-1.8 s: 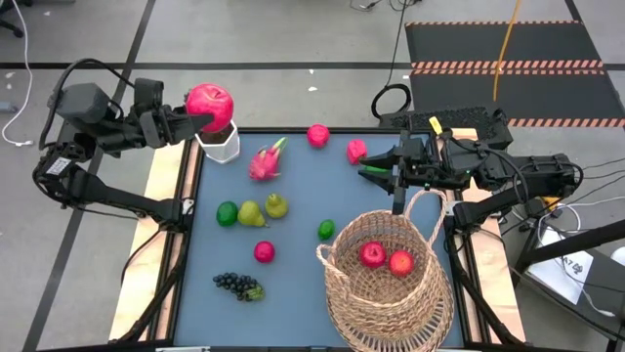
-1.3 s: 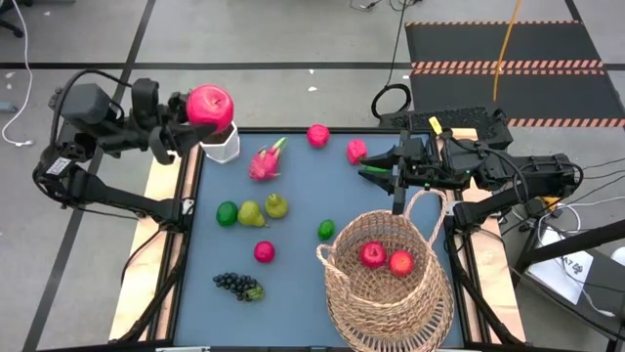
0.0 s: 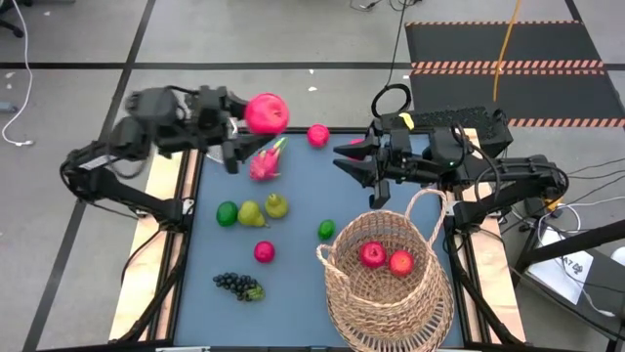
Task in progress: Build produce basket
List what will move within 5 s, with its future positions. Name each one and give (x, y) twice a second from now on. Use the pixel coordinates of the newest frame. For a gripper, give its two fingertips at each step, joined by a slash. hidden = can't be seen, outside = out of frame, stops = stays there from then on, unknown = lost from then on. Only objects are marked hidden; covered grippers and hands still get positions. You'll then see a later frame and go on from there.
red apple: (267, 114) (300, 126) (327, 135) stops
robot's left gripper: (273, 108)/(279, 135) (319, 124)/(324, 148) (329, 128)/(333, 152) (331, 130)/(335, 154) stops
robot's right gripper: (334, 159)/(334, 149) (338, 145)/(340, 134) (343, 136)/(347, 122) (343, 136)/(346, 124) (341, 140)/(344, 128) (341, 139)/(342, 133) (340, 139)/(341, 135) stops

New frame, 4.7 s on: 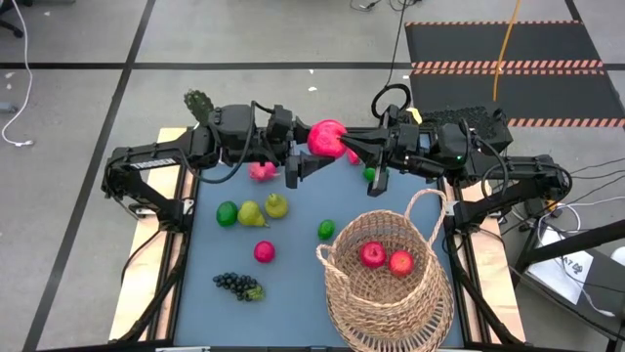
red apple: (327, 140) (327, 139) (326, 141) (328, 139) (344, 135) (353, 172) (363, 215) (370, 243) (374, 262) (368, 268) (360, 276)
robot's left gripper: (330, 135)/(335, 158) (330, 133)/(335, 157) (329, 136)/(335, 160) (326, 142)/(332, 167) (305, 135)/(311, 160) (285, 134)/(294, 158) (284, 136)/(293, 160) (285, 144)/(293, 169) stops
robot's right gripper: (340, 137)/(340, 137) (340, 137)/(340, 137) (340, 138)/(340, 138) (343, 136)/(343, 136) (358, 132)/(358, 132) (367, 165)/(367, 165) (370, 208)/(370, 208) (371, 238)/(371, 238) (372, 257)/(372, 257) (367, 264)/(367, 263) (368, 267)/(367, 260)

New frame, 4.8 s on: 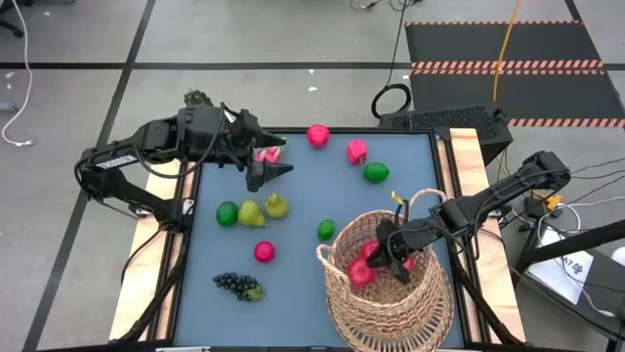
red apple: (361, 273) (359, 280) (356, 287) (357, 292) stops
robot's left gripper: (287, 142)/(294, 167) (282, 143)/(292, 164) (257, 162)/(274, 178) (269, 177)/(287, 189) (274, 173)/(294, 181) (279, 174)/(301, 180) (280, 177)/(301, 180) (278, 172)/(300, 174) (270, 167)/(293, 168) (269, 183)/(292, 185) (297, 167)/(316, 166)
robot's right gripper: (367, 265)/(367, 262) (371, 263)/(369, 255) (382, 232)/(380, 226) (390, 222)/(388, 215) (397, 219)/(394, 212) (408, 213)/(406, 206) (413, 212)/(409, 203) (414, 211)/(410, 202) (414, 210)/(410, 203) stops

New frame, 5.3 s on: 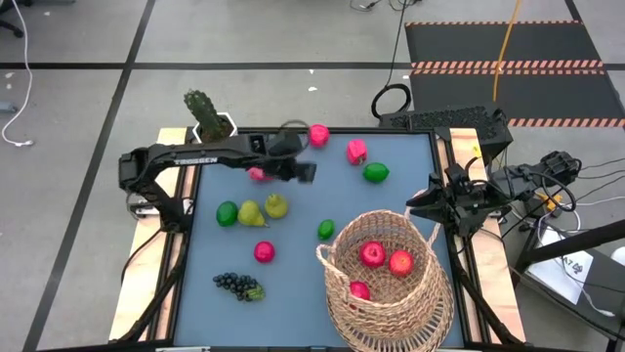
pink-red pomegranate: (317, 136) (317, 136) (317, 136) (317, 136) (317, 136) (317, 136) (317, 136) (317, 136) (317, 136) (314, 139) (303, 146)
robot's left gripper: (300, 179)/(312, 181) (276, 228)/(289, 235) (293, 220)/(308, 224) (310, 191)/(320, 195) (300, 122)/(308, 135) (300, 121)/(304, 134) (301, 129)/(312, 147) (305, 126)/(320, 140) (300, 116)/(319, 126) (289, 129)/(306, 142) (292, 122)/(310, 134)
robot's right gripper: (409, 211)/(406, 205) (407, 203)/(405, 196) (417, 148)/(422, 142) (384, 160)/(387, 152) (381, 134)/(386, 129) (385, 126)/(391, 123) (383, 129)/(388, 127) (382, 131)/(387, 129) (380, 134)/(385, 131) stops

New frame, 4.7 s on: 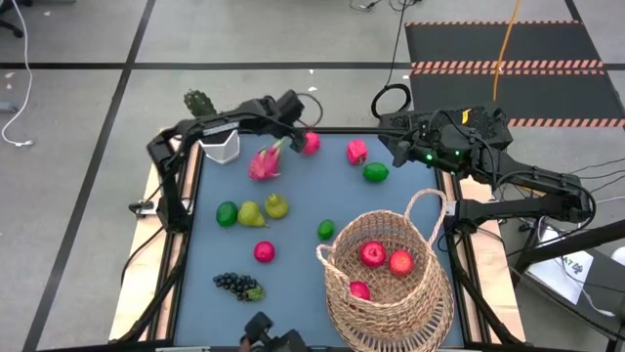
pink-red pomegranate: (309, 143) (300, 148) (308, 144) (323, 136) (318, 138) (313, 140) (319, 143) (331, 149) (336, 151) (335, 149) (329, 148)
robot's left gripper: (283, 127)/(300, 141) (292, 132)/(310, 143) (297, 131)/(313, 143) (290, 138)/(307, 149) (308, 126)/(325, 136) (301, 132)/(317, 144) (301, 125)/(317, 138) (314, 134)/(329, 146) (308, 135)/(322, 147) (323, 138)/(339, 148) (316, 143)/(333, 153)
robot's right gripper: (379, 136)/(384, 134) (377, 137)/(382, 134) (377, 137)/(381, 135) (376, 139)/(380, 136) (373, 141)/(378, 139) (372, 143)/(376, 141) (372, 143)/(376, 140) (368, 147)/(372, 146) (368, 148)/(372, 146) (368, 148)/(371, 146) (366, 153)/(369, 151)

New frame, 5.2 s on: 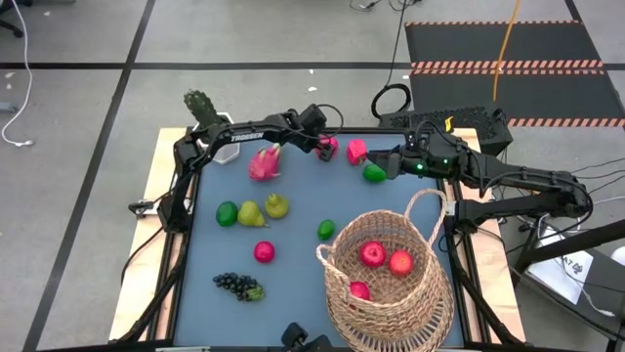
robot's left gripper: (314, 145)/(331, 155) (307, 149)/(324, 159) (308, 156)/(326, 163) (309, 158)/(329, 162) (316, 154)/(330, 157) (319, 157)/(329, 160) (315, 161)/(324, 163) (310, 147)/(317, 149) (308, 150)/(317, 156) (313, 152)/(322, 156) (316, 119)/(336, 126)
robot's right gripper: (366, 154)/(369, 152) (366, 154)/(369, 152) (366, 155)/(369, 152) (367, 161)/(369, 157) (376, 158)/(378, 153) (379, 156)/(381, 150) (381, 161)/(382, 155) stops

